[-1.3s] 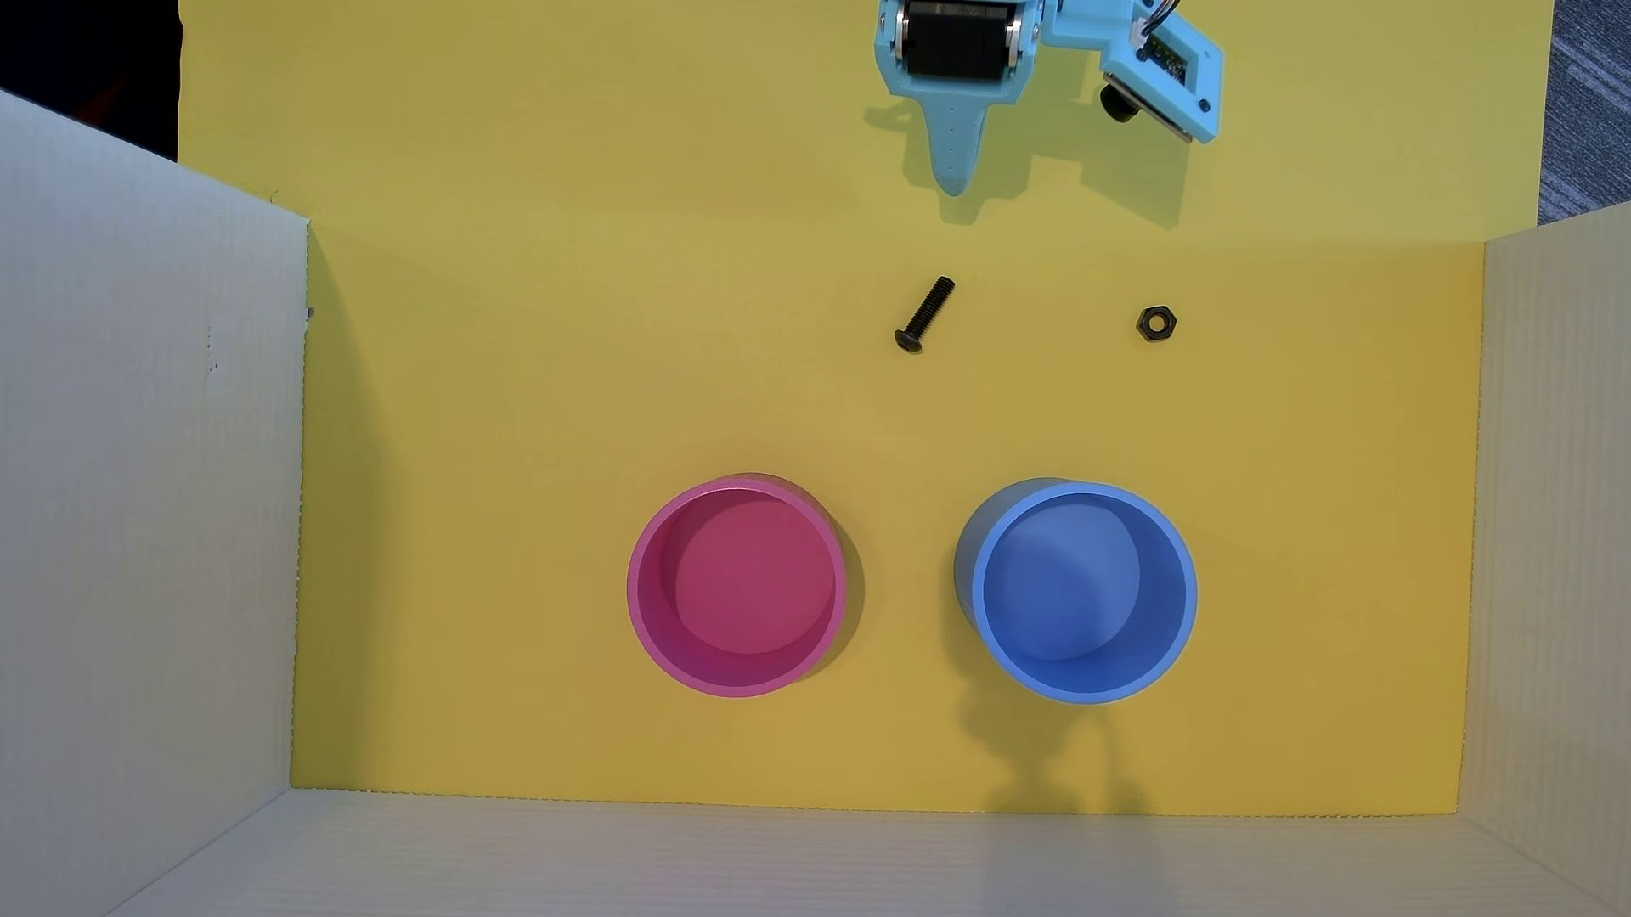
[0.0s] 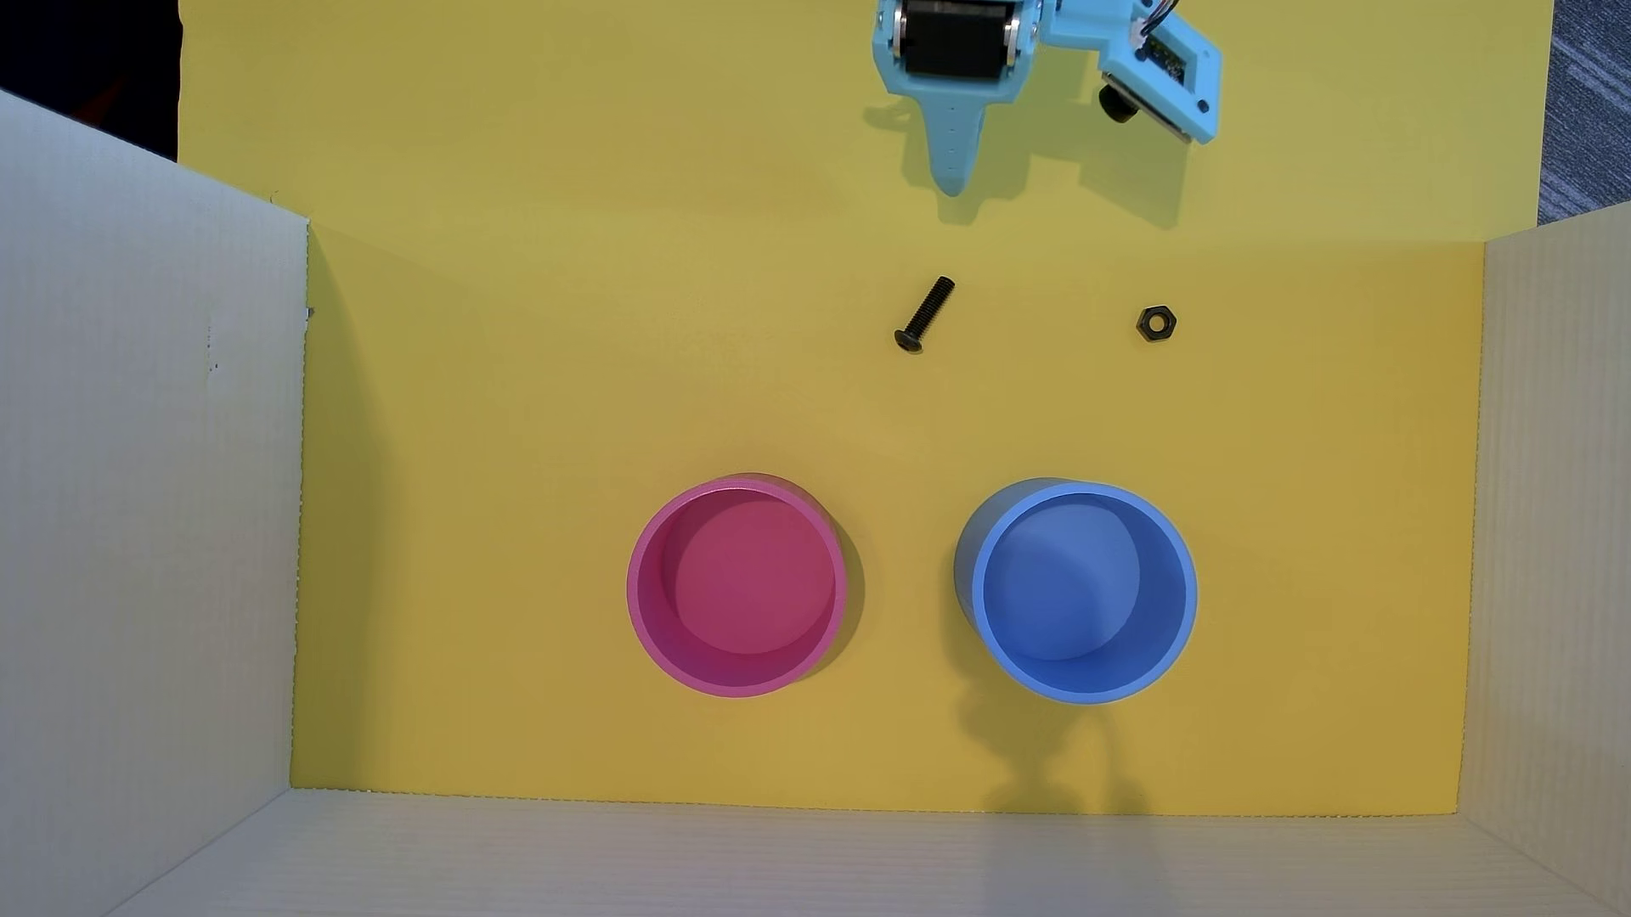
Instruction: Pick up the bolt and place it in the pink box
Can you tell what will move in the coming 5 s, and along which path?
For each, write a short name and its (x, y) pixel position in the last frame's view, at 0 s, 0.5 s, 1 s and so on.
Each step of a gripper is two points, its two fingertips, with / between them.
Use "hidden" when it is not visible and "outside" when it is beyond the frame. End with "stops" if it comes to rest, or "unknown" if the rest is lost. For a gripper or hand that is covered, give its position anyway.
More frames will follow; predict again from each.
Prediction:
gripper: (949, 180)/(949, 181) (981, 173)/(981, 174) (930, 221)/(930, 224) (905, 255)/(906, 258) (900, 258)/(918, 298) (911, 264)/(929, 303) (909, 268)/(928, 305) (904, 285)/(922, 320) (906, 302)/(908, 308) (828, 404)/(828, 412) (729, 545)/(727, 553)

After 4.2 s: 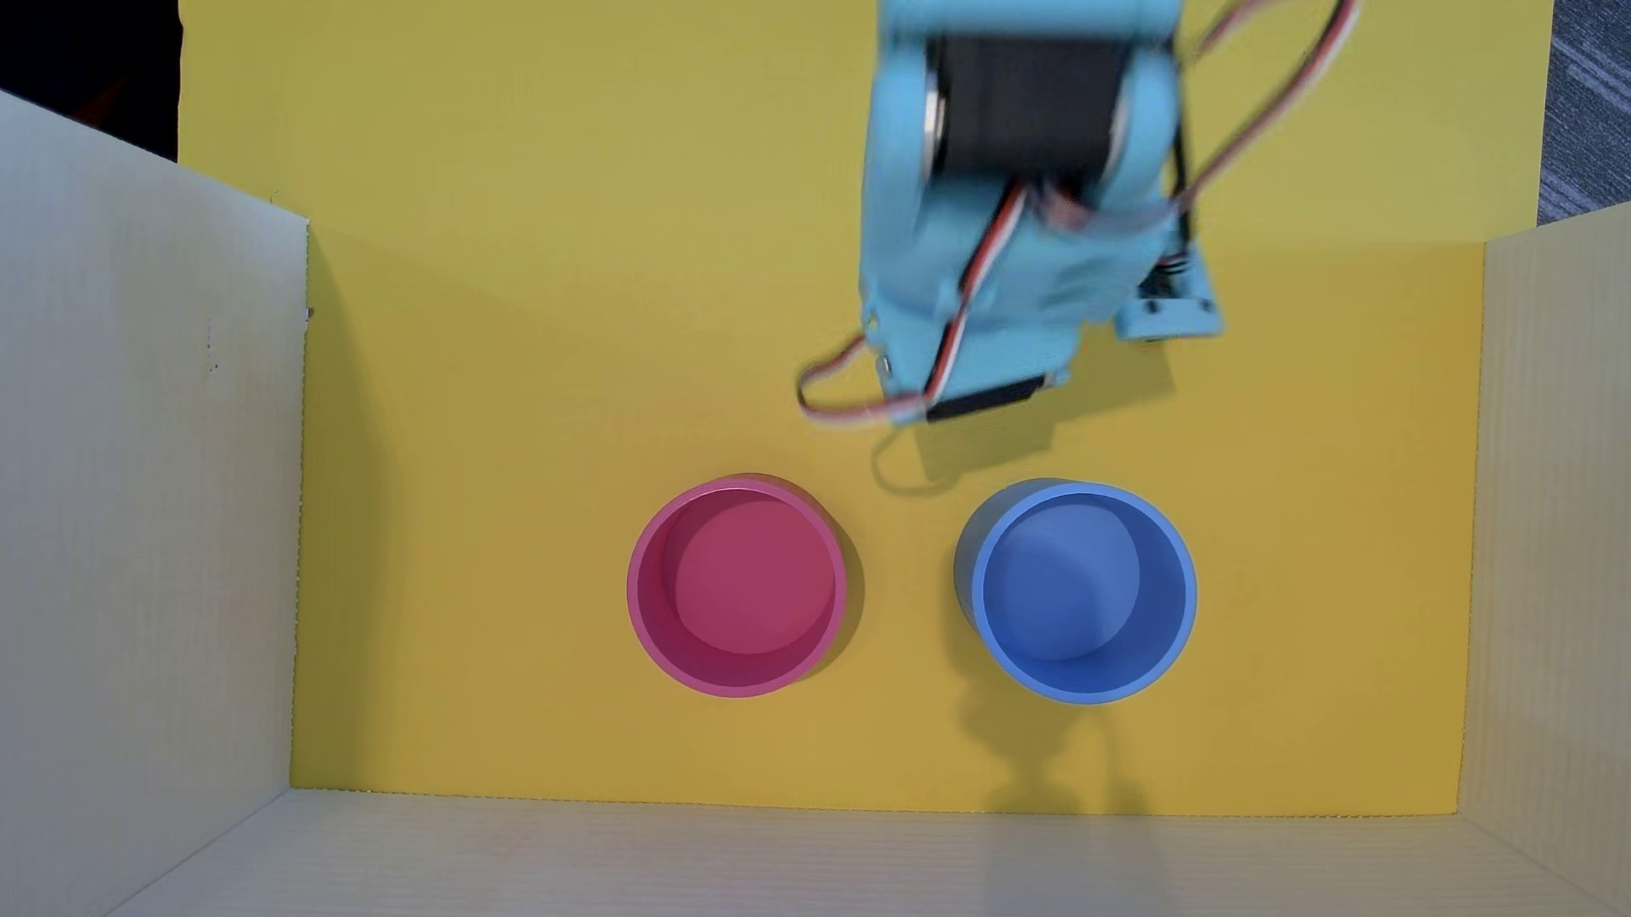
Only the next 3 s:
black bolt: hidden hidden hidden hidden (716, 576) (737, 553) (759, 531)
gripper: (921, 340)/(924, 347) (753, 464)/(751, 471) (723, 575)/(722, 582) (738, 535)/(737, 539) (790, 290)/(790, 292) (911, 206)/(911, 207) (931, 163)/(931, 163)

